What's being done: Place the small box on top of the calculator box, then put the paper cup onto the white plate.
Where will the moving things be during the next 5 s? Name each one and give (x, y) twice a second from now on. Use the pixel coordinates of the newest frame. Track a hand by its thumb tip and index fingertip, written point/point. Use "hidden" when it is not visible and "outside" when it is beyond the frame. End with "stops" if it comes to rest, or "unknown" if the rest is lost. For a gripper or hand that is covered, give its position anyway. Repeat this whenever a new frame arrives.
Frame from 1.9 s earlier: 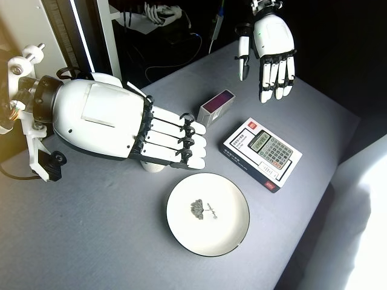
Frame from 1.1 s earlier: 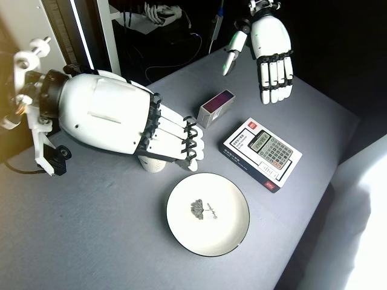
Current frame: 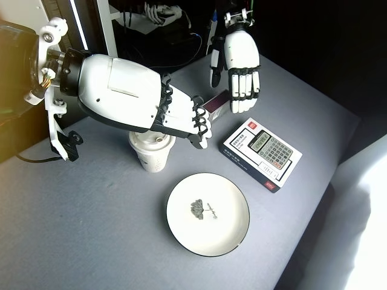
small grey box with a purple side: (216, 108) (215, 108) (214, 107) (212, 107) (211, 104) (218, 105) (232, 113) (247, 125) (250, 130) (253, 135) (254, 138)
left robot hand: (166, 109)/(207, 117) (164, 111)/(204, 119) (161, 113)/(202, 120) (158, 115)/(199, 122) (152, 118)/(194, 128) (150, 119)/(192, 128) (150, 119)/(191, 127) (151, 119)/(191, 127) (154, 117)/(195, 127) (158, 116)/(199, 126) (162, 112)/(201, 121)
right robot hand: (214, 86)/(235, 112) (211, 91)/(229, 115) (208, 95)/(224, 119) (206, 100)/(219, 122) (209, 97)/(220, 116) (217, 97)/(227, 114) (231, 105)/(243, 122) (247, 116)/(260, 134) (250, 121)/(262, 140) (252, 126)/(264, 146) (249, 130)/(268, 152)

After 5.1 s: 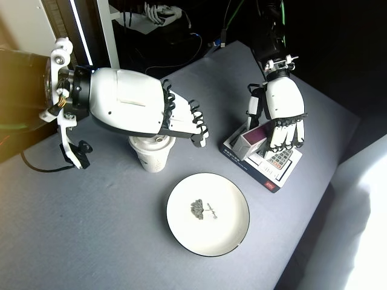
left robot hand: (163, 111)/(201, 120) (168, 108)/(205, 115) (167, 109)/(208, 114) (167, 111)/(211, 114) (164, 114)/(210, 117) (158, 118)/(202, 124) (152, 123)/(195, 131) (151, 126)/(195, 131) stops
right robot hand: (249, 130)/(269, 153) (238, 127)/(281, 158) (231, 109)/(274, 141) (223, 92)/(266, 124) (214, 78)/(255, 112) (204, 72)/(238, 106) (194, 65)/(222, 101) (192, 66)/(220, 103) (194, 69)/(221, 107) stops

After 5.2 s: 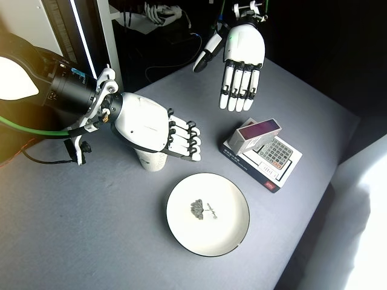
white lidded paper cup: (151, 146) (144, 151) (136, 154) (131, 154) (135, 151) stops
left robot hand: (151, 127)/(197, 132) (140, 129)/(181, 132) (132, 130)/(169, 132) (127, 129)/(163, 131) (128, 121)/(166, 122) (143, 106)/(184, 105) (157, 100)/(205, 101) (153, 114)/(210, 119) (133, 130)/(191, 136) (127, 136)/(185, 142) (125, 138)/(183, 144)

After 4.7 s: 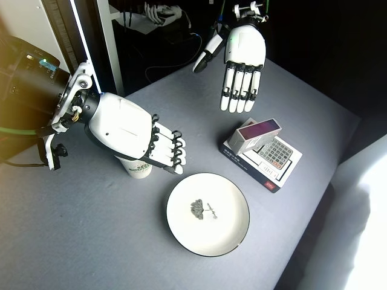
left robot hand: (126, 137)/(183, 143) (125, 138)/(183, 145) (124, 137)/(184, 143) (123, 136)/(183, 141) (122, 135)/(183, 140) (120, 135)/(180, 138) (120, 135)/(180, 140) (119, 135)/(180, 140) (119, 135)/(179, 140) (118, 135)/(168, 144) (120, 134)/(164, 146)

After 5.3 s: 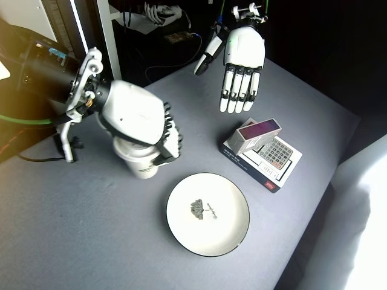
white lidded paper cup: (139, 150) (161, 152) (188, 179) (209, 203) (218, 210) (220, 203) (220, 202) (215, 205) (211, 206) (209, 205) hidden
left robot hand: (125, 132)/(171, 143) (145, 134)/(194, 145) (173, 162)/(221, 174) (196, 186)/(242, 199) (206, 193)/(252, 206) (208, 187)/(253, 198) (208, 186)/(252, 198) (205, 185)/(256, 195) (212, 177)/(266, 183) (227, 165)/(279, 169) (206, 166)/(269, 165)

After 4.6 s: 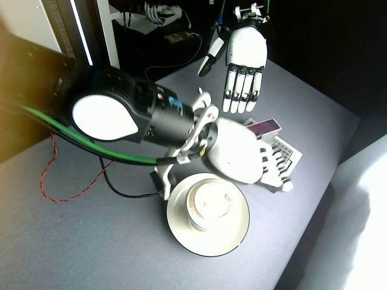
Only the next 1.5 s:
left robot hand: (230, 163)/(281, 166) (201, 166)/(266, 165) (171, 170)/(251, 164) (148, 172)/(238, 163)

